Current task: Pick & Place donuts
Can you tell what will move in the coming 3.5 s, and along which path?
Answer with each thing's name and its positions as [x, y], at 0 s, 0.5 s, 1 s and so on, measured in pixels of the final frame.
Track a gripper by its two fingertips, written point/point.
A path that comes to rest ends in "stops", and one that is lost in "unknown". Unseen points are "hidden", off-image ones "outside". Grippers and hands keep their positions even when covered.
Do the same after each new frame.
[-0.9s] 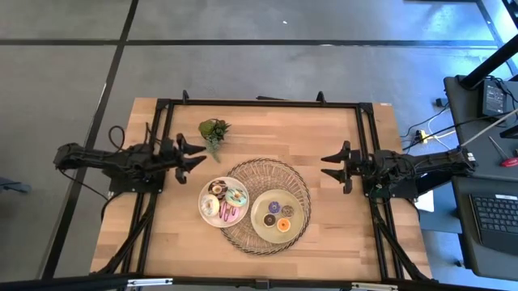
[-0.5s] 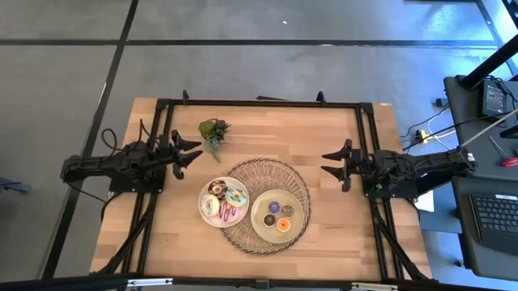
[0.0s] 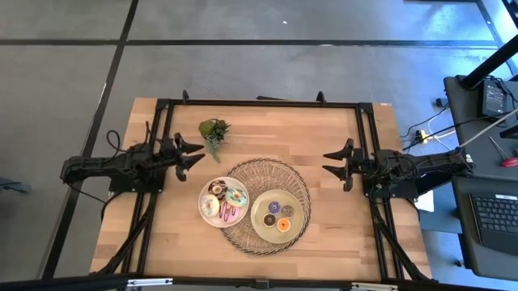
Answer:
robot's right gripper: [322, 166]/[323, 156] [320, 167]/[322, 158] [323, 160]/[326, 151] [326, 154]/[329, 145] stops

